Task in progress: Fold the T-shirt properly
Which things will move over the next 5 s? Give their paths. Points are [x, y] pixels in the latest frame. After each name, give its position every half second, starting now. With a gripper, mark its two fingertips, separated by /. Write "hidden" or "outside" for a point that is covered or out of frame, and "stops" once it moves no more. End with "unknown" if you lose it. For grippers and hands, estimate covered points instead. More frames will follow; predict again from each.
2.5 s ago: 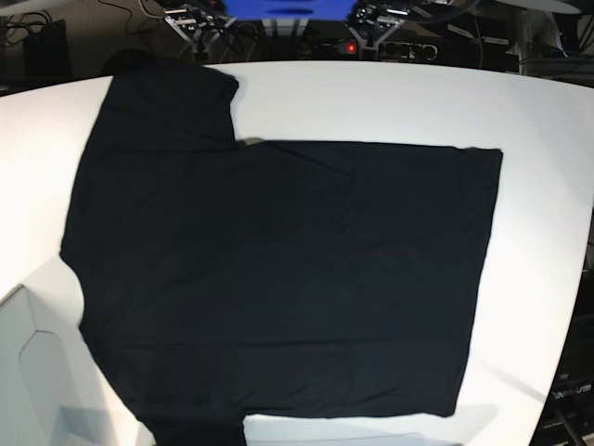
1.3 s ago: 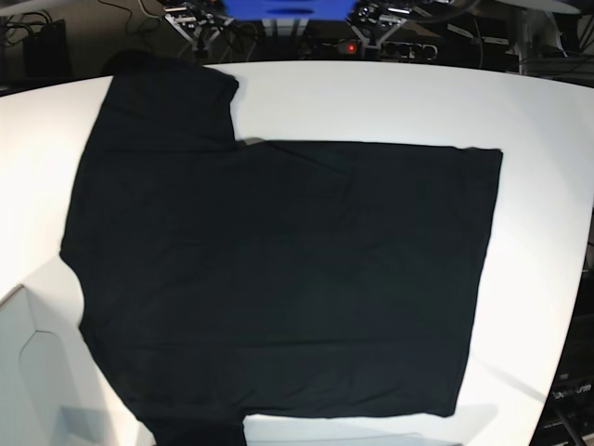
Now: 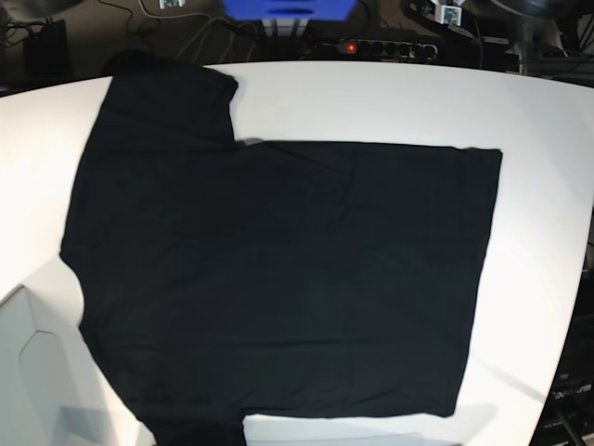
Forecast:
black T-shirt: [264, 261] [264, 261] [264, 261] [264, 261] [264, 261] [264, 257] [265, 256] [265, 256] [266, 256] [269, 270] [271, 298]
robot's left gripper: [421, 11]/[421, 11] [478, 82]/[458, 81] [531, 151]/[510, 165] [510, 158]/[491, 171] [487, 162]/[486, 163] [486, 152]/[485, 152] [493, 148]/[492, 149] [494, 148]/[493, 149] [506, 159]/[505, 159] [526, 186]/[525, 187] [519, 237]/[518, 238]
robot's right gripper: outside [147, 65]/[134, 66] [154, 110]/[123, 112] [153, 119]/[122, 121] [153, 122]/[122, 124] [122, 140]/[90, 140] [120, 122]/[91, 121] [110, 123]/[108, 123] [99, 139]/[97, 139] [90, 175]/[87, 175] [86, 240]/[84, 240]

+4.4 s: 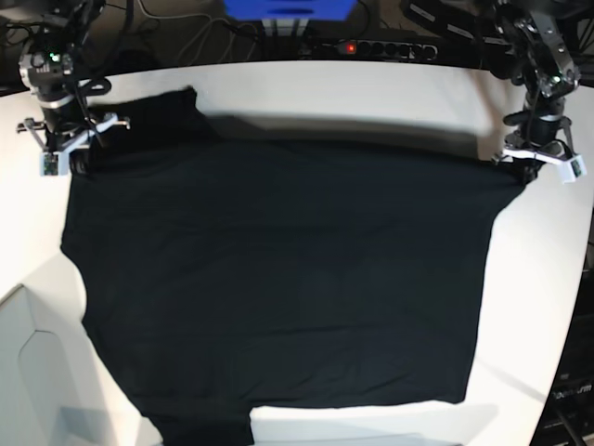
black T-shirt: [268, 265] [271, 292] [272, 310] [273, 313] [273, 317] [274, 319] [274, 319] [274, 319] [273, 318] [271, 316] [273, 323]
robot's left gripper: [525, 179]/[524, 179] [517, 228]/[516, 228] [509, 267]/[508, 268] [507, 284]/[506, 284] [496, 294]/[495, 294] [506, 296]/[490, 303] [513, 244]/[493, 255] [489, 238]/[469, 248] [479, 244]/[477, 245] [483, 241]/[480, 242] [507, 286]/[504, 288]
robot's right gripper: [89, 169]/[87, 169] [86, 226]/[84, 226] [83, 290]/[81, 289] [110, 310]/[108, 310] [114, 316]/[112, 316] [119, 315]/[111, 314] [117, 289]/[95, 289] [88, 262]/[63, 259] [85, 250]/[63, 244] [71, 236]/[68, 235] [58, 298]/[54, 298]

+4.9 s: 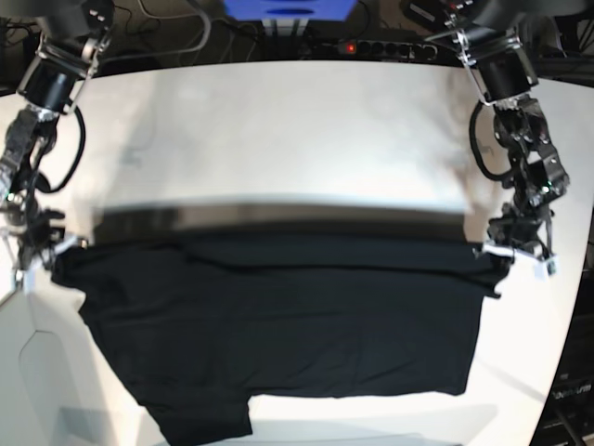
black T-shirt: [273, 319] [276, 340] [273, 323] [268, 296] [269, 234] [268, 206] [266, 190] stops
robot's left gripper: [503, 266]/[500, 267] [508, 293]/[506, 294] [503, 265]/[501, 266] [503, 234]/[501, 235] [512, 151]/[510, 152] [502, 116]/[500, 117] [512, 98]/[491, 106] [551, 125]/[530, 137] [555, 238]/[533, 251] [524, 273]/[503, 284] [494, 273]/[472, 282]
robot's right gripper: [61, 269]/[57, 268] [53, 319]/[49, 318] [49, 325]/[45, 324] [43, 242]/[40, 241] [45, 174]/[42, 174] [54, 117]/[50, 117] [59, 108]/[46, 108] [53, 153]/[23, 151] [95, 285]/[67, 282] [123, 299]/[97, 297] [123, 296]/[103, 294]

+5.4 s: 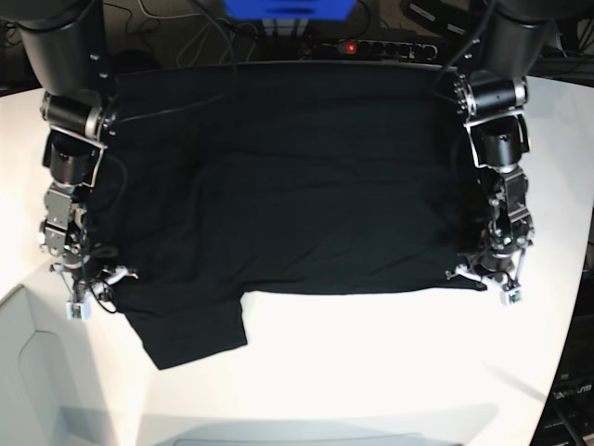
black T-shirt: [265, 190] [268, 190] [272, 185] [274, 155] [272, 141] [270, 134] stops
robot's left gripper: [482, 280]/[478, 282] [493, 286]/[492, 287] [512, 267]/[511, 268] [522, 219]/[521, 219] [518, 169]/[517, 170] [518, 152]/[517, 152] [506, 144]/[504, 145] [529, 139]/[505, 152] stops
robot's right gripper: [115, 295]/[113, 295] [108, 296]/[106, 296] [107, 295]/[105, 296] [74, 248]/[72, 248] [72, 194]/[70, 195] [83, 166]/[80, 167] [98, 171]/[82, 174] [96, 201]/[68, 206] [139, 235]/[114, 239] [144, 235]/[140, 236] [117, 221]/[115, 222]

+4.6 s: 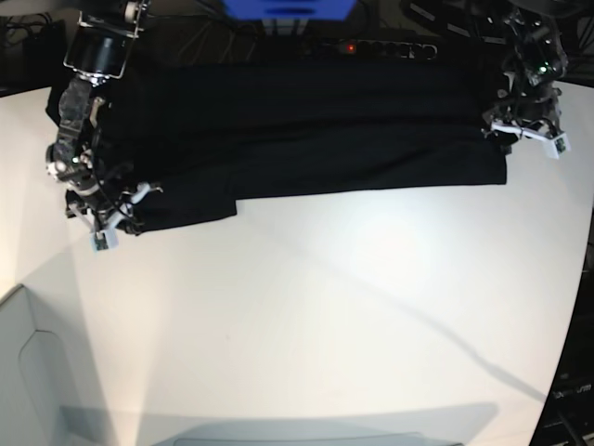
robot's right gripper: [142, 231]/[140, 232] [112, 210]/[110, 210] [118, 128]/[116, 128] [102, 127]/[100, 128] [76, 142]/[74, 142] [89, 124]/[86, 124] [89, 145]/[70, 147] [103, 141]/[83, 144] [173, 139]/[155, 147] [173, 135]/[171, 136] [192, 158]/[190, 159]

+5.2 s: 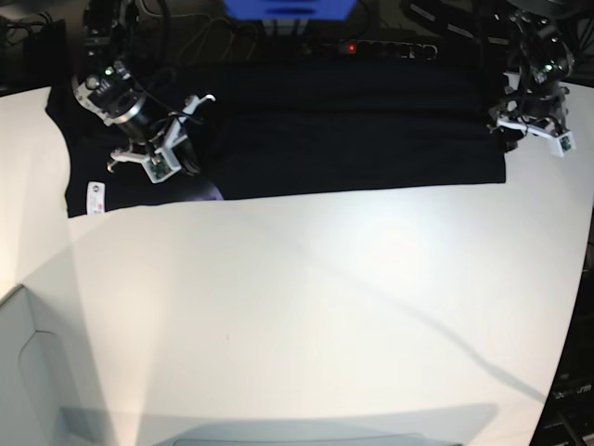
black T-shirt: [276, 130] [276, 130] [276, 130] [275, 135] [278, 140] [264, 146] [234, 148] [225, 148] [222, 148] stops
robot's left gripper: [534, 136]/[510, 148] [534, 134]/[509, 146] [530, 126]/[504, 137] [512, 121]/[487, 132] [496, 137]/[494, 138] [442, 179]/[439, 179] [321, 173]/[317, 171] [267, 168]/[263, 165] [258, 177]/[254, 175] [256, 182]/[229, 164] [372, 217]/[342, 211]
robot's right gripper: [201, 167]/[199, 169] [161, 184]/[133, 199] [146, 140]/[121, 149] [148, 140]/[124, 149] [148, 145]/[124, 153] [157, 148]/[134, 156] [157, 152]/[133, 160] [156, 157]/[132, 164] [156, 157]/[132, 165] [156, 158]/[132, 165] [155, 164]/[131, 171]

